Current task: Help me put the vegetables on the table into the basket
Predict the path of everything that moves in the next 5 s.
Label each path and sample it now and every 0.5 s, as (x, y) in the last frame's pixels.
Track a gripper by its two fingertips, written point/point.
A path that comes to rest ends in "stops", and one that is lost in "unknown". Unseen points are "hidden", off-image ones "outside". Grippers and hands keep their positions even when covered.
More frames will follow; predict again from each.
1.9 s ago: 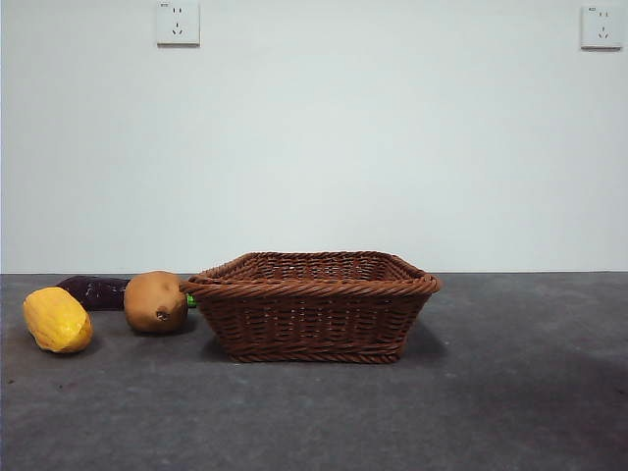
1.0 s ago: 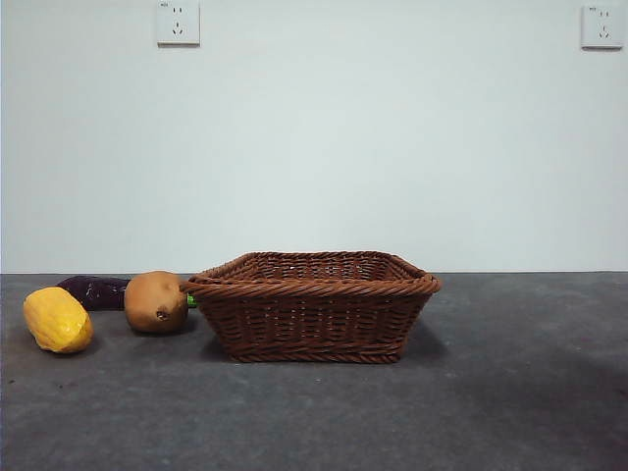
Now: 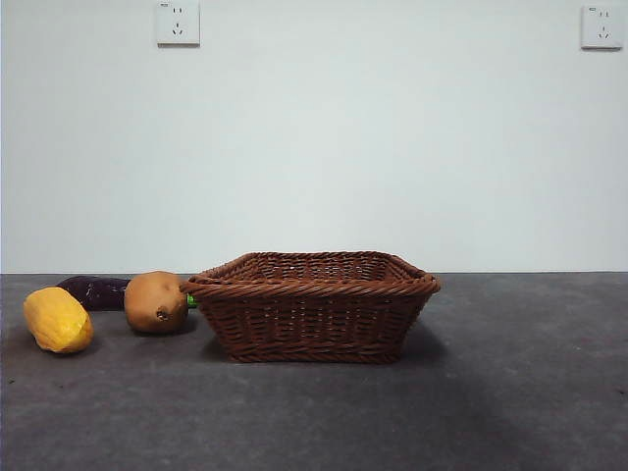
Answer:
brown wicker basket: (311, 305) (311, 305) (311, 305) (311, 305) (311, 305) (311, 305) (311, 305) (333, 298) (424, 139) (438, 128) (437, 126)
left gripper: outside outside outside outside outside outside outside outside (0, 80)/(45, 64) (0, 209)/(82, 192) (0, 303)/(97, 288)
right gripper: outside outside outside outside (412, 75)/(484, 132) (367, 243)/(441, 276) (382, 276)/(410, 285) (380, 266)/(396, 267) (445, 94)/(459, 92) (458, 83)/(472, 80) (454, 83)/(468, 80)

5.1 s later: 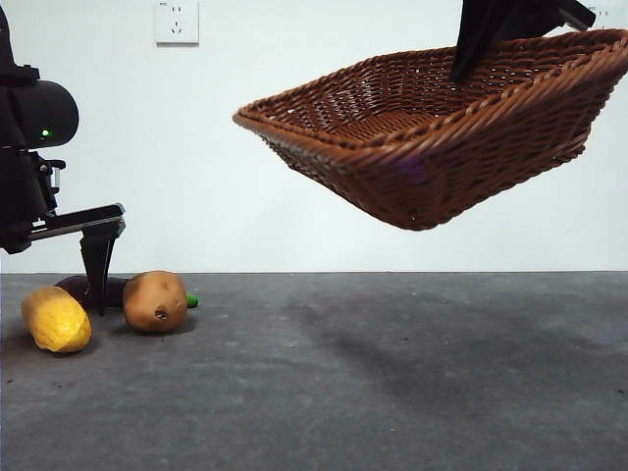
brown wicker basket: (437, 126) (424, 144) (407, 178) (339, 221) (318, 224) (309, 217) (457, 122) (465, 77) (464, 81) stops
yellow corn cob: (57, 320) hidden hidden hidden (311, 188) (329, 210) (471, 119) (499, 73) (505, 77) stops
brown potato: (155, 301) (155, 301) (155, 301) (155, 301) (155, 301) (155, 301) (155, 301) (155, 301) (155, 301) (155, 301) (149, 290)
left gripper: (0, 329)/(101, 315) outside outside outside (311, 184)/(359, 187) (343, 181)/(394, 144) outside (119, 183)/(202, 167) (103, 276)/(196, 263) (111, 318)/(202, 305) (119, 295)/(183, 295)
right gripper: (453, 82)/(467, 80) (440, 100)/(454, 97) (422, 133)/(436, 131) (364, 163)/(378, 161) (351, 159)/(365, 158) (340, 157)/(354, 156) (481, 81)/(495, 79) (499, 36)/(513, 34) (500, 37)/(514, 35) (496, 35)/(510, 33) (495, 41)/(509, 39)

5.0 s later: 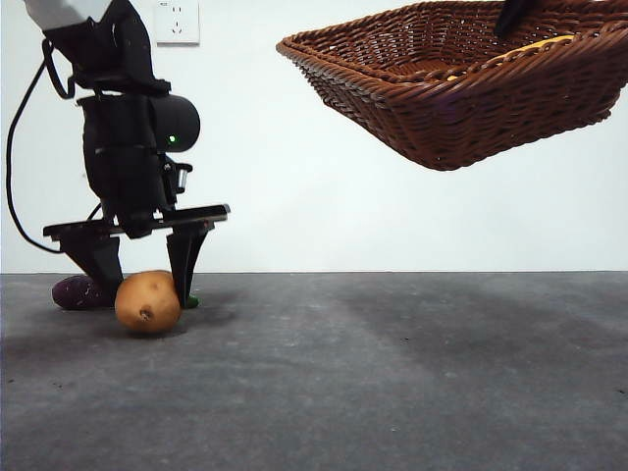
brown wicker basket: (462, 79) (448, 176) (369, 190) (353, 195) (365, 192) (418, 173) (413, 167) (412, 166) (408, 162) (406, 163) (329, 168)
yellow corn cob: (507, 75) hidden hidden hidden hidden (459, 167) (468, 161) (476, 161) (465, 159) (446, 162) (348, 168)
brown potato: (148, 301) (172, 24) (293, 113) (311, 162) (322, 165) (379, 148) (381, 137) (388, 134) (383, 131) (371, 138) (279, 138)
purple eggplant: (124, 293) (124, 293) (124, 293) (124, 293) (124, 293) (124, 293) (124, 293) (124, 293) (123, 248) (122, 137) (201, 28)
left gripper: (118, 307)/(182, 307) (145, 23)/(205, 22) (271, 112)/(324, 119) (291, 158)/(356, 160) (144, 49)/(199, 32) (57, 184)/(121, 173) (66, 245)/(133, 219) (77, 295)/(141, 274) (92, 255)/(143, 239) (107, 145)/(141, 132) (186, 44)/(199, 22)
right gripper: (496, 36)/(510, 34) (464, 143)/(477, 141) (396, 148)/(409, 146) (379, 152)/(392, 150) (386, 150)/(400, 148) (433, 133)/(446, 131) (429, 124)/(443, 122) (432, 118)/(446, 116) (428, 115)/(442, 113) (425, 121)/(438, 119) (364, 123)/(378, 121)

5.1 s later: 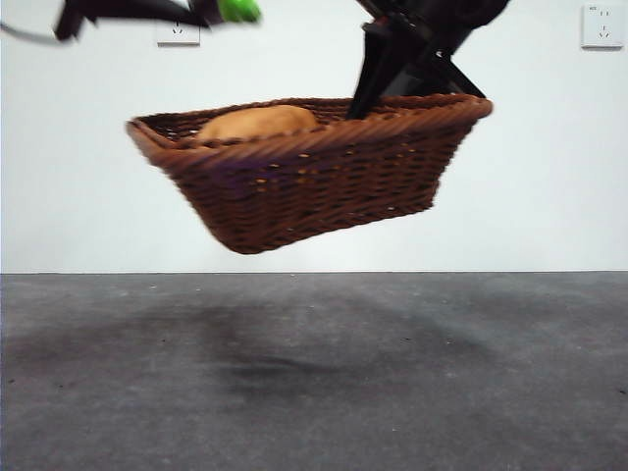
brown wicker basket: (309, 170) (292, 188) (293, 186) (339, 171) (486, 134) (528, 253) (534, 308) (542, 313) stops
yellow corn cob: (324, 169) hidden hidden (360, 172) (502, 130) hidden (554, 306) hidden hidden hidden hidden
brown potato: (256, 137) (237, 163) (236, 156) (286, 145) (444, 116) (489, 233) (501, 286) (521, 288) stops
purple eggplant: (222, 6) (280, 125) (269, 139) (245, 161) hidden (485, 236) (494, 285) (509, 288) stops
left gripper: (206, 24)/(214, 0) (248, 129)/(296, 97) (250, 106)/(292, 61) (214, 44)/(231, 0) outside outside outside outside outside outside outside
right gripper: (348, 123)/(362, 122) (331, 134)/(345, 132) (328, 133)/(342, 131) (375, 122)/(389, 121) (520, 95)/(534, 94) (568, 216)/(582, 217) (576, 278)/(590, 279) (591, 291)/(613, 295) (575, 255)/(624, 274) (562, 155)/(613, 185) outside

